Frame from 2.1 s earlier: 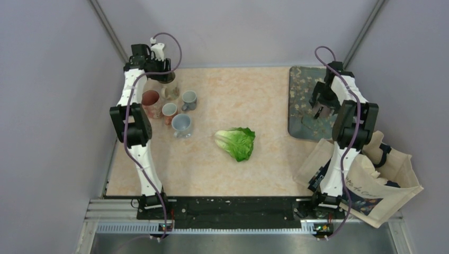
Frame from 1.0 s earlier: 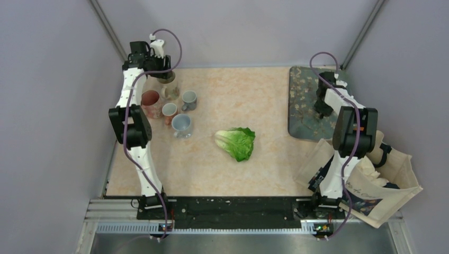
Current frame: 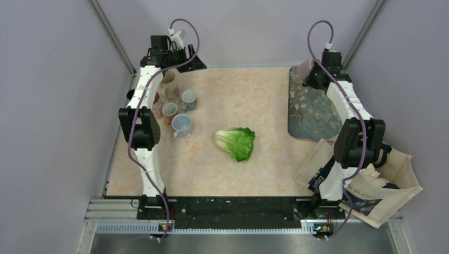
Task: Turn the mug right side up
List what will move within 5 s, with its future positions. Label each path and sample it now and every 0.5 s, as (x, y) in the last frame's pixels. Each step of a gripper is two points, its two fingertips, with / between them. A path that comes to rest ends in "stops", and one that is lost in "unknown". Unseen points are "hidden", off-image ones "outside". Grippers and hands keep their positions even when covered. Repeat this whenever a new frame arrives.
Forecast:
mauve mug with black handle: (306, 69) (272, 52) (271, 53) (271, 54) (271, 55) (272, 58) (273, 62) (274, 64) (287, 72) (305, 82) (307, 92)
robot's right gripper: (305, 82)/(307, 83) (267, 65)/(268, 66) (266, 65)/(267, 66) (267, 67)/(268, 68) (267, 68)/(268, 69) (268, 70)/(269, 71) (270, 75)/(271, 76) (271, 76)/(272, 77) (280, 81)/(282, 82) (308, 90)/(310, 91) (309, 102)/(310, 102)

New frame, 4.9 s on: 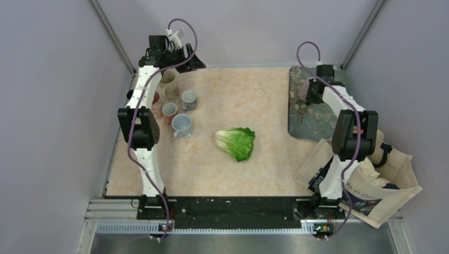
mauve mug with black handle: (307, 91) (306, 96) (306, 98) (294, 89) (274, 82) (261, 91) (256, 97) (258, 99) (261, 103) (262, 107) (262, 107)
robot's right gripper: (309, 101)/(310, 101) (308, 106)/(309, 106) (307, 108)/(309, 109) (292, 101)/(293, 102) (268, 93)/(268, 94) (256, 99)/(257, 100) (253, 107)/(254, 108) (257, 108)/(259, 112) (261, 111)/(267, 117) (252, 96)/(267, 95) (249, 93)/(264, 87)

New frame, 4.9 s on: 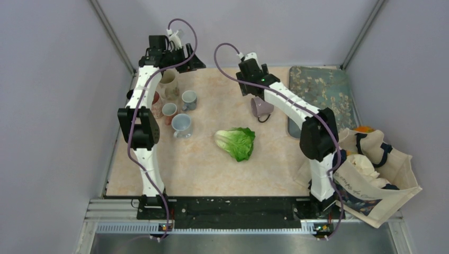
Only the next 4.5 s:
mauve mug with black handle: (262, 107) (261, 107) (255, 105) (236, 105) (227, 109) (218, 113) stops
robot's right gripper: (249, 89)/(264, 84) (254, 100)/(267, 93) (266, 98)/(267, 97) (243, 102)/(244, 101) (223, 109)/(224, 108) (215, 107)/(224, 101) (258, 71)/(273, 71) (304, 77)/(322, 83) (313, 81)/(330, 89) (309, 100)/(326, 107)

